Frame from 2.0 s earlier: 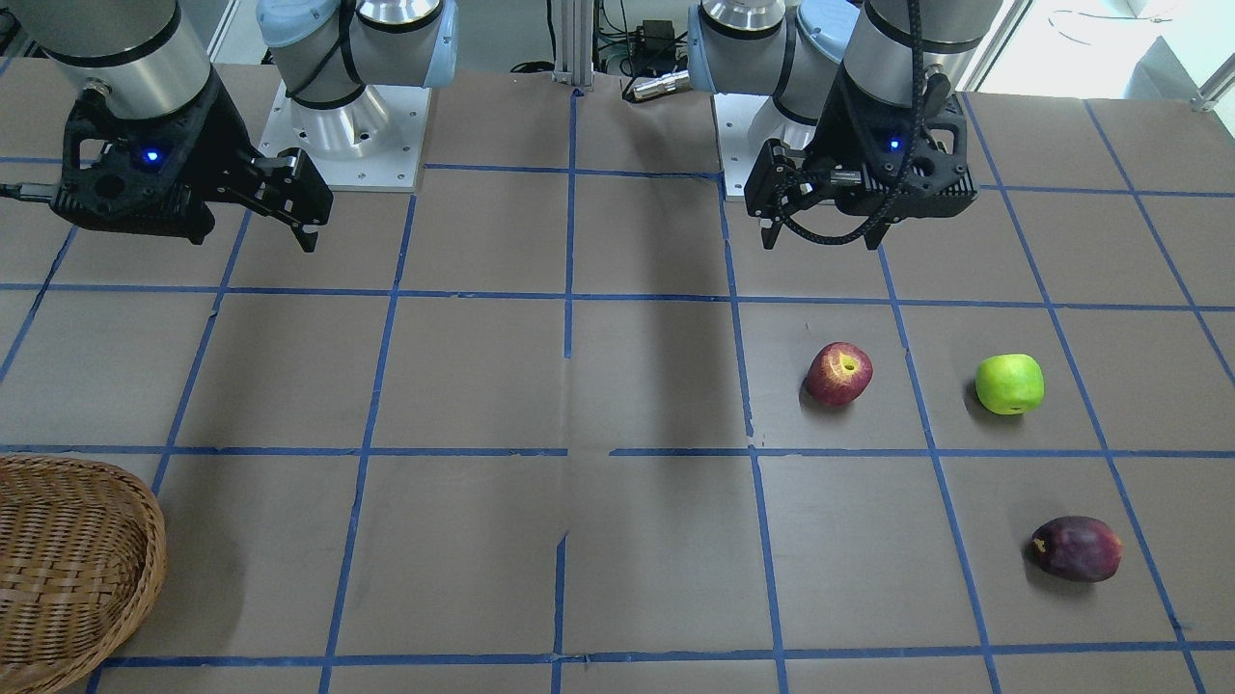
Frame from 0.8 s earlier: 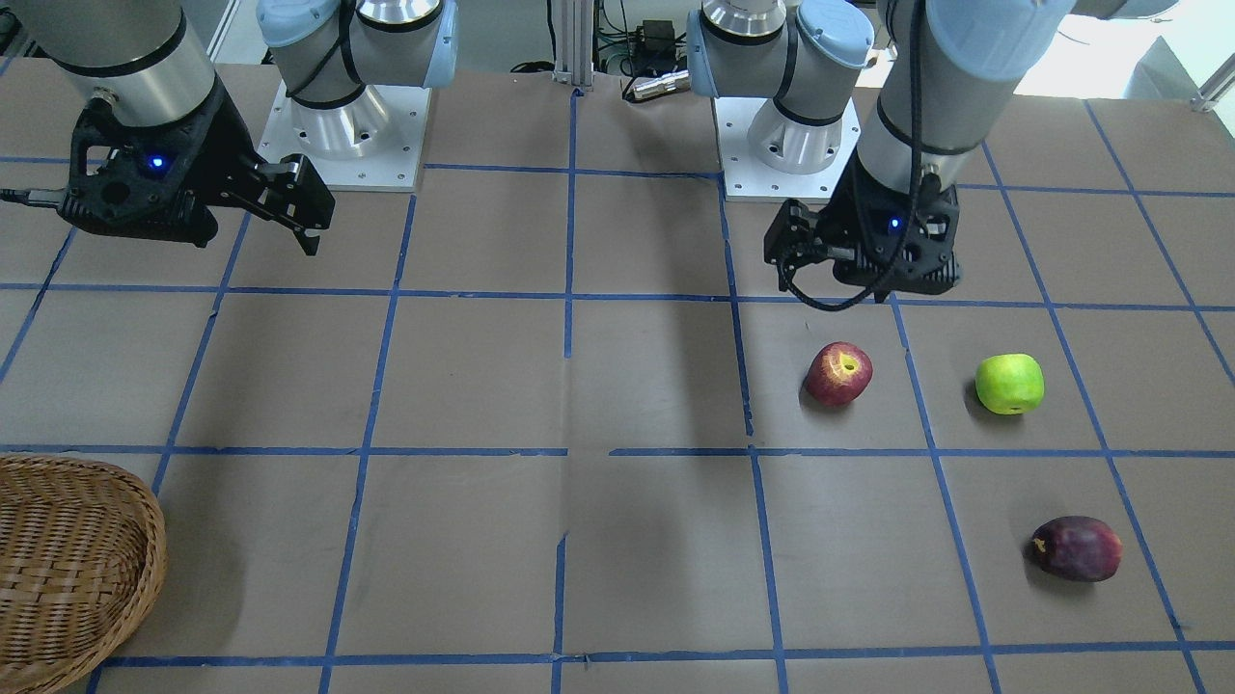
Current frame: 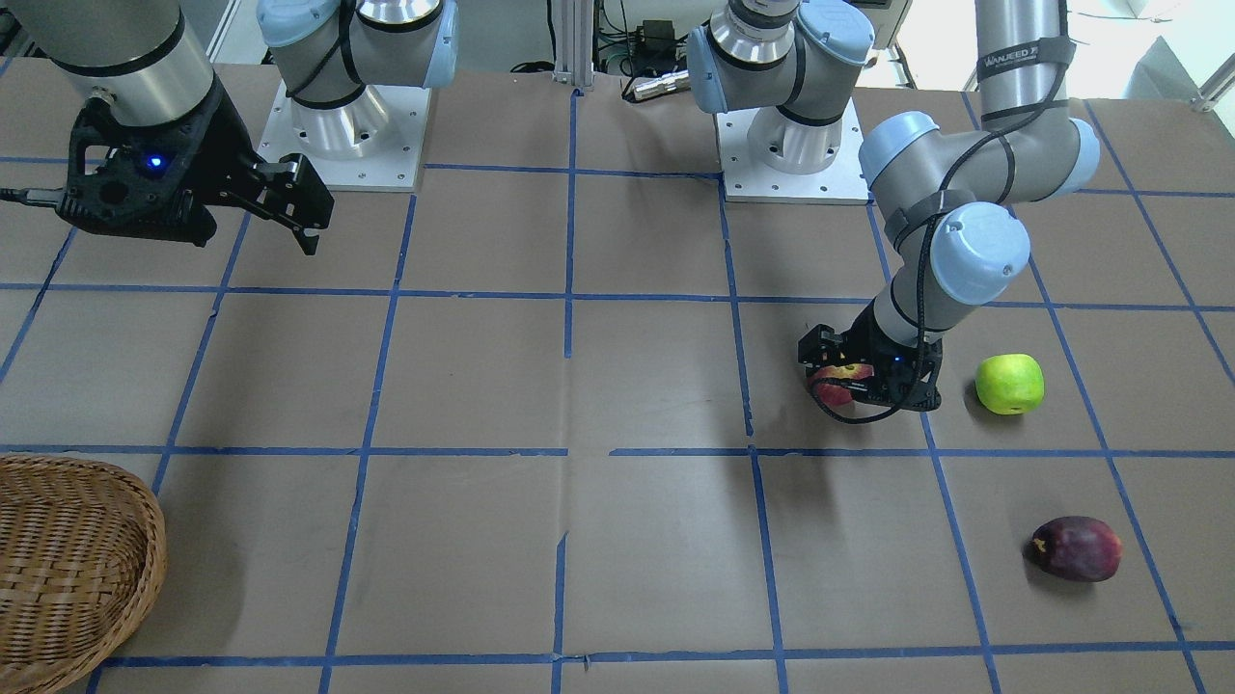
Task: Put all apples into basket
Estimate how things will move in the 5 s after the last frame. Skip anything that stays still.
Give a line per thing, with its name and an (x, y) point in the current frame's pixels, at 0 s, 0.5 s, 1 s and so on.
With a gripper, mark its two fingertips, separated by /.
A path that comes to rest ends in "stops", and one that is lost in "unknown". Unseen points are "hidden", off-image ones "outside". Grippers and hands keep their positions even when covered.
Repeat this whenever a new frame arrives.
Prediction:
red apple: (837, 374) (837, 377) (832, 390) (669, 405) (581, 425) (559, 436) (559, 437) (558, 437) (558, 438) (558, 438) (548, 439)
green apple: (1009, 384) (1009, 384) (1009, 384) (1009, 384) (1009, 384) (1009, 384) (1009, 384) (1009, 384) (1007, 384) (1003, 385) (969, 390)
robot's left gripper: (876, 380)/(811, 370) (865, 378)/(804, 371) (852, 386)/(801, 389) (696, 400)/(644, 413) (597, 415)/(544, 425) (619, 435)/(551, 445) (805, 429)/(730, 431) (1026, 387)/(945, 379) (1074, 367)/(1005, 357) (1037, 374)/(975, 360) (1029, 386)/(969, 373)
robot's right gripper: (314, 249)/(216, 242) (314, 249)/(216, 242) (314, 249)/(217, 242) (315, 249)/(217, 241) (315, 248)/(217, 241) (315, 249)/(217, 241) (318, 255)/(222, 248) (355, 292)/(267, 280) (509, 356)/(429, 350) (589, 403)/(518, 395) (590, 430)/(523, 421)

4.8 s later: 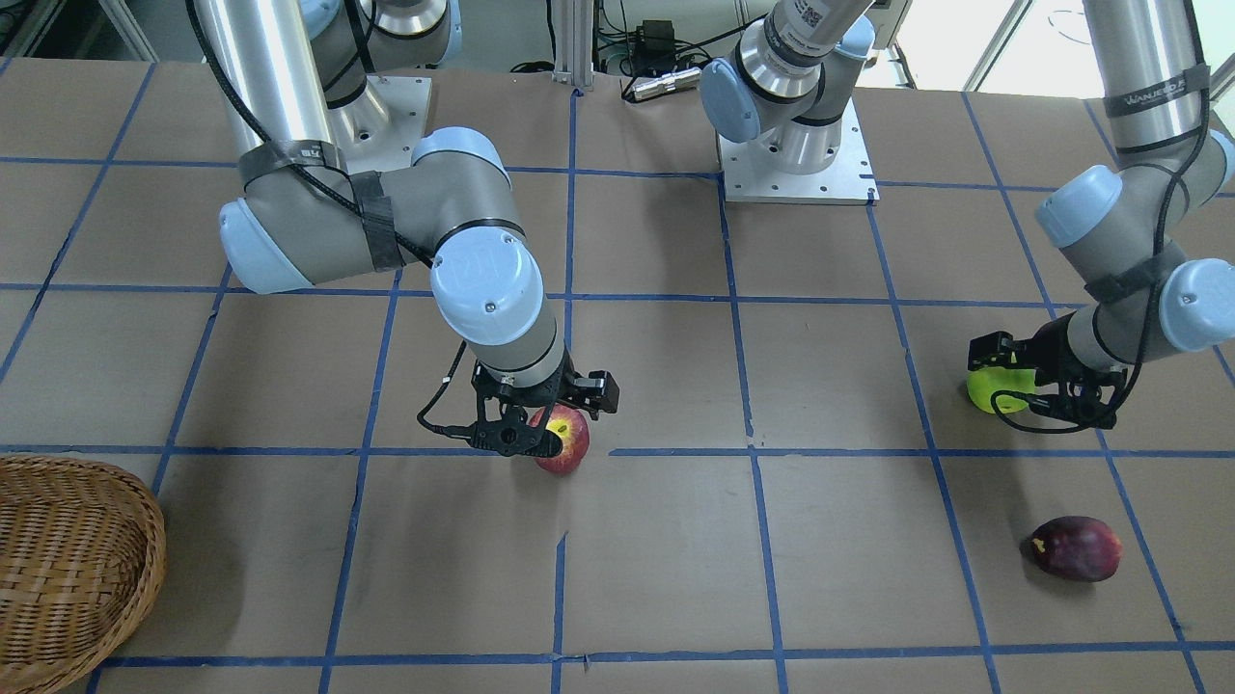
red apple: (558, 438) (535, 441) (512, 444) (441, 449) (185, 459) hidden hidden hidden hidden hidden hidden
green apple: (1001, 386) (929, 397) (857, 408) (757, 420) (554, 436) stops
robot's left gripper: (1030, 382)/(969, 368) (1026, 390)/(973, 381) (976, 402)/(915, 400) (765, 405)/(706, 420) (585, 424)/(525, 431) (579, 418)/(510, 423) (655, 418)/(581, 428) (924, 476)/(844, 474) (1109, 544)/(1023, 529) (1128, 554)/(1047, 542) (1119, 550)/(1041, 539)
robot's right gripper: (592, 415)/(524, 407) (591, 445)/(525, 436) (583, 448)/(527, 440) (491, 465)/(432, 450) (218, 481)/(149, 465) (29, 508)/outside outside outside (0, 518)/outside (264, 448)/(171, 457) (502, 407)/(422, 415)

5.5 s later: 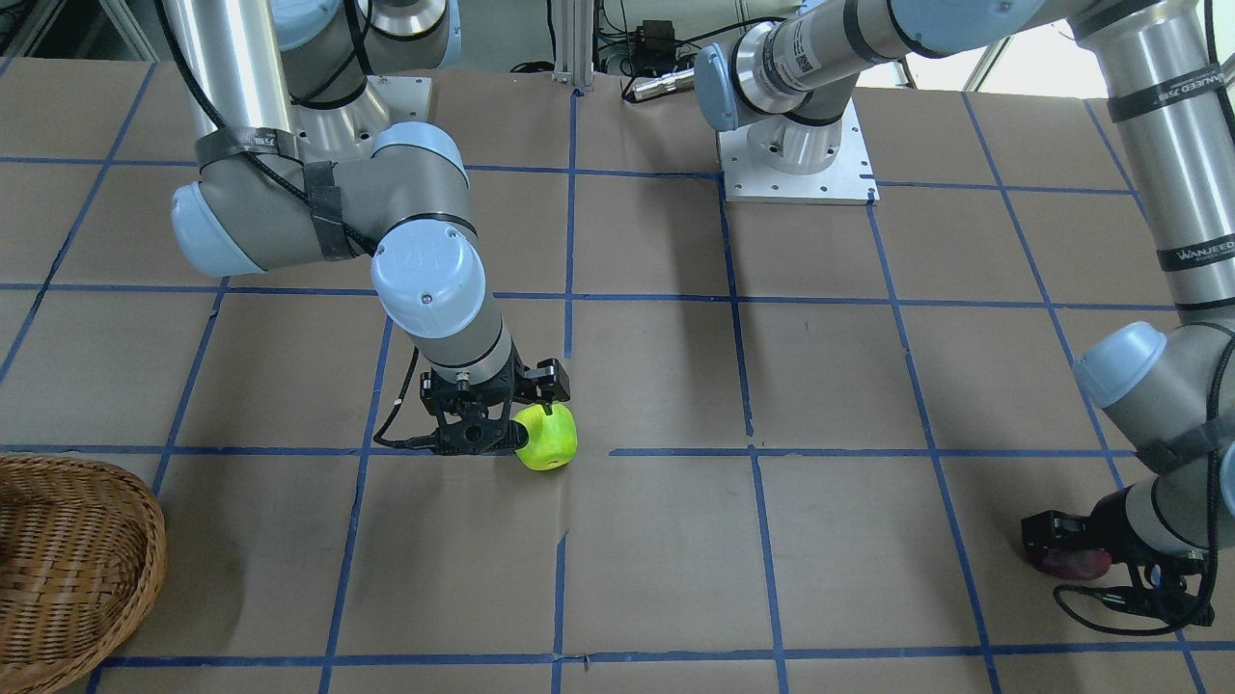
green apple: (544, 436) (542, 437) (540, 439) (440, 459) (231, 500) (66, 533) (49, 540) (32, 546) (17, 551) stops
dark purple-red apple: (1069, 549) (978, 491) (887, 432) (781, 403) (656, 406) (559, 410) (555, 413) (551, 417) stops
robot's left gripper: (1109, 553)/(1033, 542) (1096, 532)/(1027, 523) (982, 439)/(912, 436) (792, 378)/(722, 383) (651, 403)/(586, 407) (590, 406)/(527, 407) (619, 394)/(546, 393) (709, 302)/(627, 299) (821, 223)/(733, 217) (883, 234)/(791, 233) (882, 231)/(791, 232)
robot's right gripper: (546, 404)/(475, 411) (565, 407)/(496, 416) (573, 425)/(507, 434) (548, 433)/(488, 439) (361, 485)/(288, 477) (109, 528)/(28, 516) (43, 543)/outside (41, 542)/outside (106, 489)/(13, 483) (375, 426)/(289, 425) (514, 397)/(438, 387)

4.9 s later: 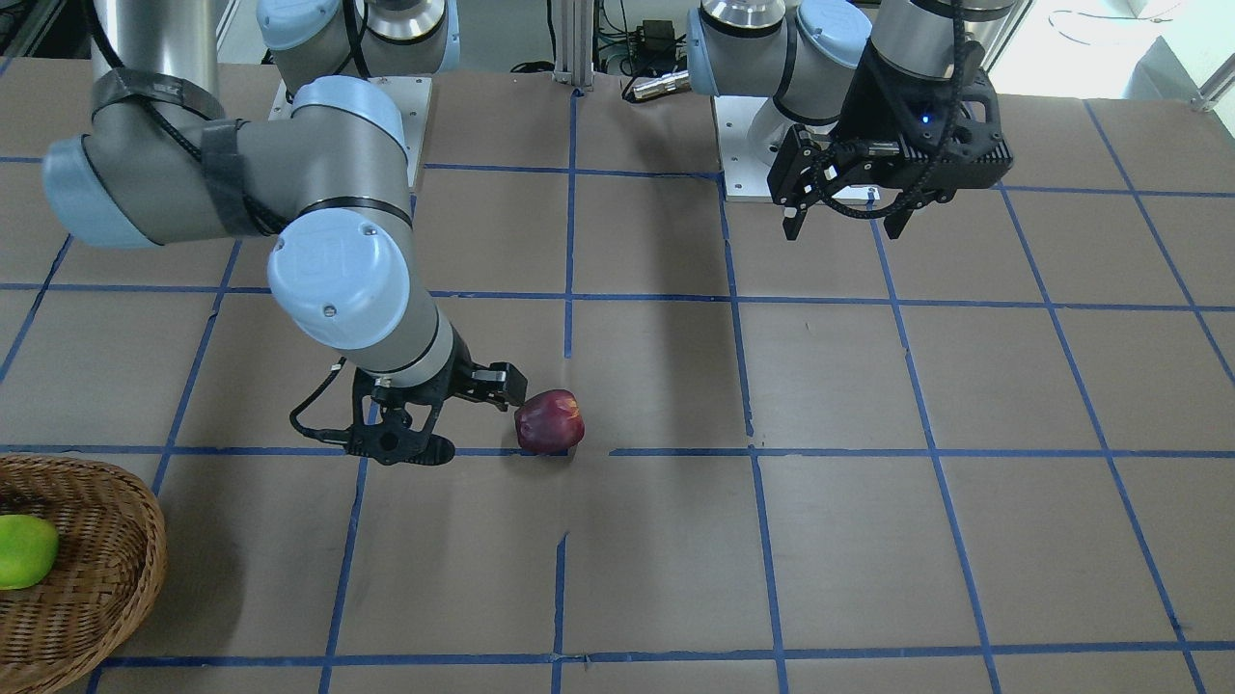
dark purple-red apple: (548, 420) (548, 422) (551, 423) (557, 425) (562, 426) (562, 427) (526, 437) (434, 462) (342, 486) (261, 508) (183, 529)
robot's right gripper: (499, 399)/(422, 390) (555, 409)/(486, 394) (585, 424)/(519, 410) (592, 425)/(527, 411) (590, 407)/(525, 393) (592, 408)/(528, 393) (594, 426)/(535, 412) (561, 436)/(499, 419) (325, 487)/(254, 464) (141, 513)/(67, 492) (114, 532)/(42, 510)

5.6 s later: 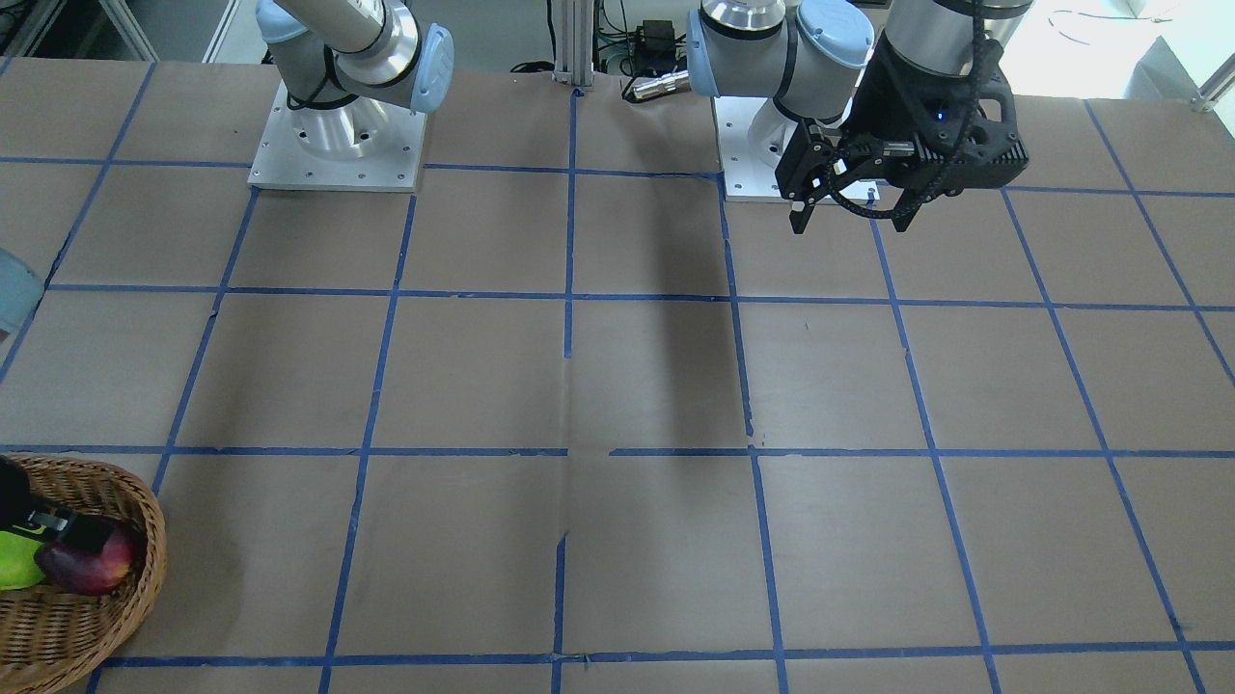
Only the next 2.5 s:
robot's left gripper: (891, 226)/(799, 228) (890, 226)/(798, 227) (891, 225)/(799, 227) (906, 236)/(811, 242) (891, 243)/(796, 245) (892, 253)/(797, 255)
robot's right gripper: (106, 534)/(25, 508) (122, 428)/(30, 404) (262, 302)/(161, 292) (348, 258)/(256, 256) (338, 228)/(246, 226) (336, 225)/(245, 223)

